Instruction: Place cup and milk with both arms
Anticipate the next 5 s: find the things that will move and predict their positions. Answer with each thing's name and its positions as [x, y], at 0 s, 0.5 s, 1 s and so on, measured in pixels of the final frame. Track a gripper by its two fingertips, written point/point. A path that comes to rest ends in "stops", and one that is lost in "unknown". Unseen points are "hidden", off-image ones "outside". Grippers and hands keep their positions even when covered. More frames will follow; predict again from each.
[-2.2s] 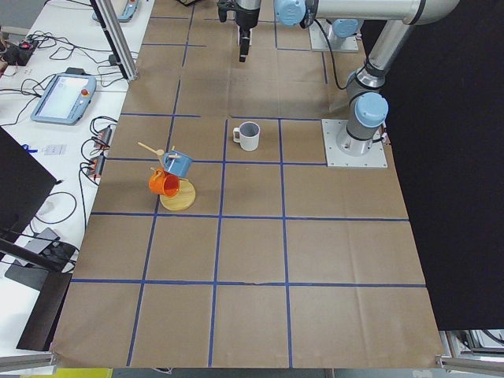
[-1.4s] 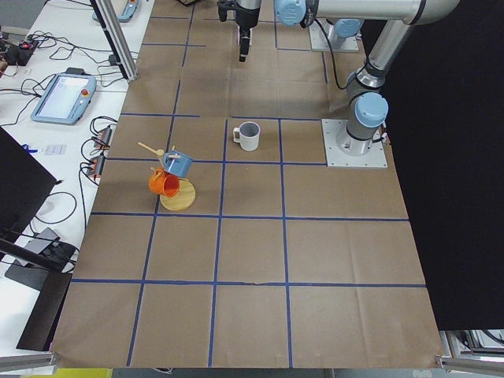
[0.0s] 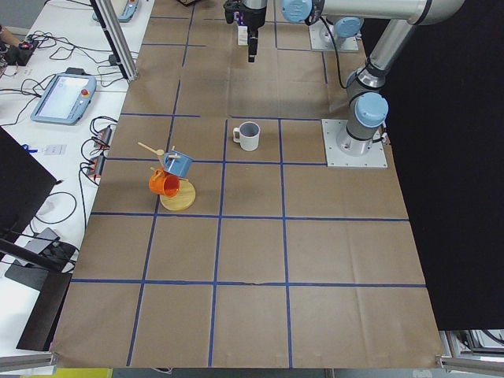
white mug: [248, 136] [248, 136] [248, 136] [248, 136] [248, 136] [248, 136] [248, 136] [241, 132] [232, 126] [219, 105] [205, 85]
robot's left gripper: [251, 62]/[250, 47] [254, 69]/[253, 54] [251, 92]/[252, 77] [252, 123]/[254, 107] [248, 139]/[250, 123] [246, 145]/[248, 129] [248, 145]/[249, 133] [248, 140]/[248, 140] [233, 128]/[233, 128] [212, 102]/[212, 101] [201, 83]/[201, 83]

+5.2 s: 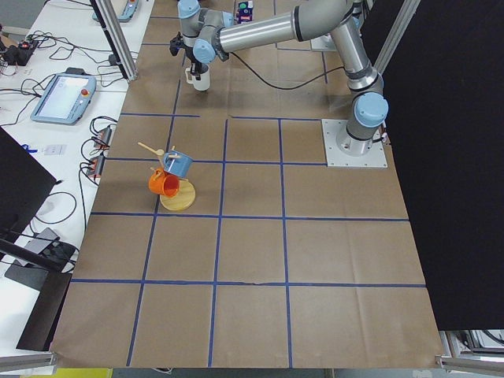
robot's left gripper: [199, 79]/[200, 79] [199, 78]/[200, 77] [200, 79]/[200, 78] [197, 81]/[200, 72] [206, 58]/[210, 45] [247, 37]/[250, 23] [257, 46]/[258, 31] [261, 53]/[261, 38] stops
robot's right gripper: outside outside outside outside outside outside outside [245, 0]/outside [245, 10]/outside [243, 14]/[243, 4] [243, 15]/[243, 6]

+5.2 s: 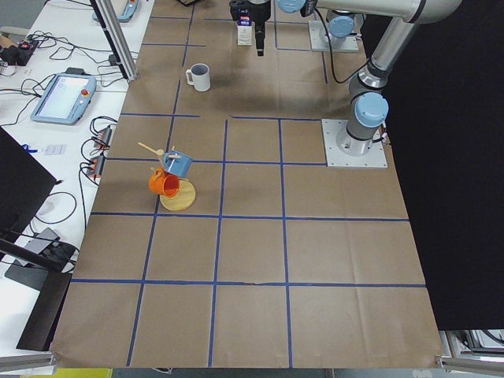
blue and white milk carton: [245, 24] [239, 18] [230, 17] [215, 24] [199, 31] [196, 44] [197, 53] stops
robot's right gripper: [243, 15]/[243, 8] [237, 8]/[237, 2] outside outside [194, 18]/[195, 12] [193, 44]/[194, 38] [193, 46]/[194, 39] [191, 40]/[194, 29] [200, 9]/outside outside outside

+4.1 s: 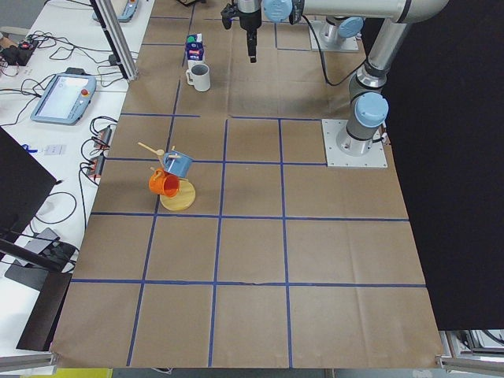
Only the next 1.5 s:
robot's right gripper: [204, 3]/outside outside outside outside

